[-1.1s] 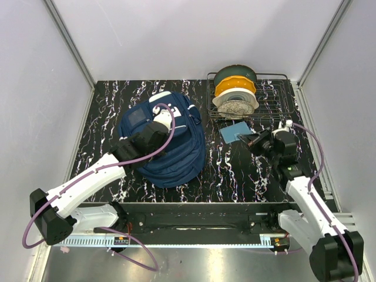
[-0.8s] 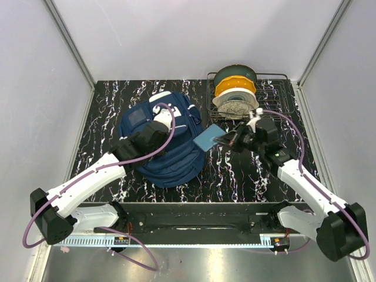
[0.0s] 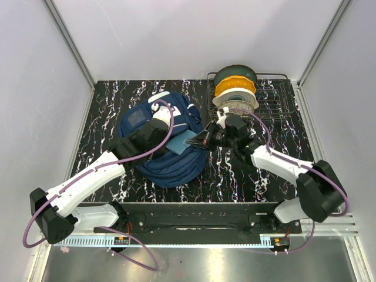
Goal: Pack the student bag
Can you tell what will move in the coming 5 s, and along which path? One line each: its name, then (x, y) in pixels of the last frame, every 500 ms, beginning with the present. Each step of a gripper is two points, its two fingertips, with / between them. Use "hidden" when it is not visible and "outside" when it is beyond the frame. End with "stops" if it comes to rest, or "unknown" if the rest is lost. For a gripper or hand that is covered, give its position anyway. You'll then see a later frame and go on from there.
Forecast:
light blue wallet: (182, 142) (171, 140) hidden hidden hidden hidden hidden hidden hidden hidden hidden
left gripper: (167, 143)/(164, 146) (166, 140)/(163, 143) (163, 144)/(158, 149) (159, 149)/(152, 157) (155, 154)/(145, 165) (156, 157)/(146, 167) (153, 160)/(147, 166) (151, 160)/(147, 164) (150, 159)/(147, 163) stops
right gripper: (186, 140)/(187, 143) (175, 138)/(176, 140) (174, 141)/(174, 147) (176, 147)/(173, 155) (178, 153)/(172, 164) (170, 158)/(164, 170) (165, 161)/(161, 172) (162, 163)/(160, 173) (161, 164)/(159, 173) (161, 167)/(159, 173) (164, 169)/(164, 172)

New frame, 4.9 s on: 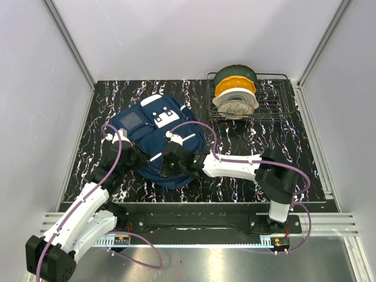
left gripper: (150, 158)/(147, 162) (148, 157)/(146, 160) (144, 154)/(142, 157) (144, 140)/(132, 150) (148, 153)/(134, 165) (152, 152)/(141, 167) (150, 155)/(142, 163) (147, 155)/(142, 160) (145, 154)/(142, 157) (145, 153)/(142, 155) (145, 149)/(138, 156)
right gripper: (160, 169)/(160, 172) (174, 169)/(175, 172) (193, 160)/(194, 162) (182, 162)/(182, 165) (177, 164)/(177, 167) (176, 164)/(176, 167) (176, 163)/(176, 166) (177, 162)/(177, 165) (184, 160)/(184, 163) (193, 156)/(194, 158) (196, 147)/(196, 153)

